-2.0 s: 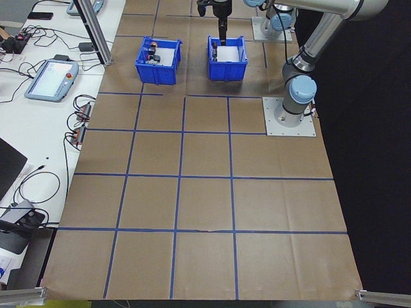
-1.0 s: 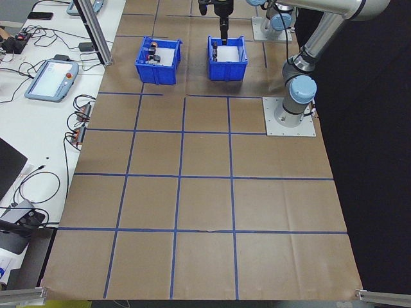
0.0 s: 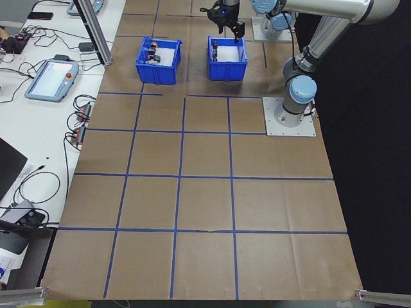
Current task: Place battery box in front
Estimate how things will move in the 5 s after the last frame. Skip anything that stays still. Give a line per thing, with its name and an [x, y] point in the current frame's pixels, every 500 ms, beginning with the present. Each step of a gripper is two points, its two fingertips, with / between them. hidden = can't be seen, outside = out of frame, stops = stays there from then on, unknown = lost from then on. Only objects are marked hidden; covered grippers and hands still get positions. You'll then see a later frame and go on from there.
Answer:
blue bin with batteries: [227, 58] [227, 58] [227, 58] [227, 58] [227, 58] [227, 58] [227, 58] [227, 58] [225, 56] [222, 53] [202, 55]
blue bin with push buttons: [158, 60] [158, 60] [158, 60] [158, 60] [158, 60] [158, 60] [157, 57] [155, 50] [159, 31] [163, 13] [176, 8]
left gripper: outside [186, 6]/[188, 6] [177, 21]/[185, 22] [166, 38]/[182, 40] [163, 50]/[180, 53] [163, 56]/[180, 58] [166, 53]/[177, 55] [171, 43]/[175, 43] [174, 23]/[178, 24] [178, 4]/[182, 5] outside
right gripper: [236, 42]/[220, 33] [252, 39]/[233, 37] [255, 41]/[236, 40] [255, 44]/[237, 43] [255, 48]/[238, 46] [254, 50]/[237, 49] [252, 52]/[238, 52] [246, 55]/[241, 54] [245, 52]/[240, 51] [243, 49]/[239, 48] [223, 51]/[219, 51]

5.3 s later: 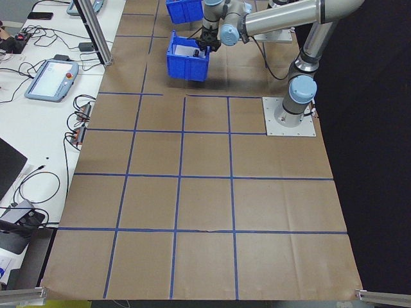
blue bin with batteries: [189, 57] [173, 55] [157, 53] [157, 55] stops
blue bin with push buttons: [185, 4] [190, 4] [195, 3] [197, 4] [199, 4] [201, 4] [204, 11] [207, 17] [210, 23] [211, 30] [211, 37]
left gripper: outside outside outside outside outside outside outside outside [225, 17]/[229, 17] [226, 22]/[230, 22] [227, 30]/[231, 30]
right gripper: [209, 53]/[205, 53] [192, 52]/[188, 52] [176, 51]/[171, 51] [175, 49]/[167, 48] [175, 46]/[162, 44] [174, 44]/[158, 41] [178, 41]/[163, 36] [182, 40]/[171, 33] [188, 41]/[184, 36] [197, 42]/[197, 38] [206, 43]/[206, 40]

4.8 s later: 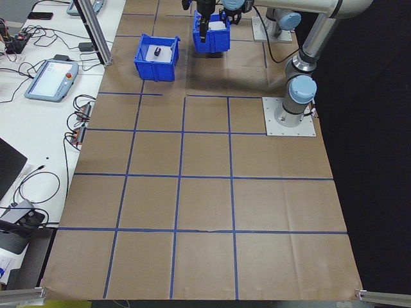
blue bin with push buttons: [211, 33] [210, 42] [210, 48] [211, 50] stops
left gripper: [227, 26]/[231, 26] [226, 35]/[230, 35] [225, 42]/[230, 42] [223, 41]/[231, 42] [221, 41]/[232, 42] outside outside outside outside outside outside
right gripper: [203, 42]/[203, 38] [210, 45]/[210, 41] [215, 46]/[215, 42] [217, 46]/[217, 42] [218, 46]/[218, 42] [219, 46]/[219, 42] [218, 45]/[218, 42] [216, 45]/[216, 41] stops

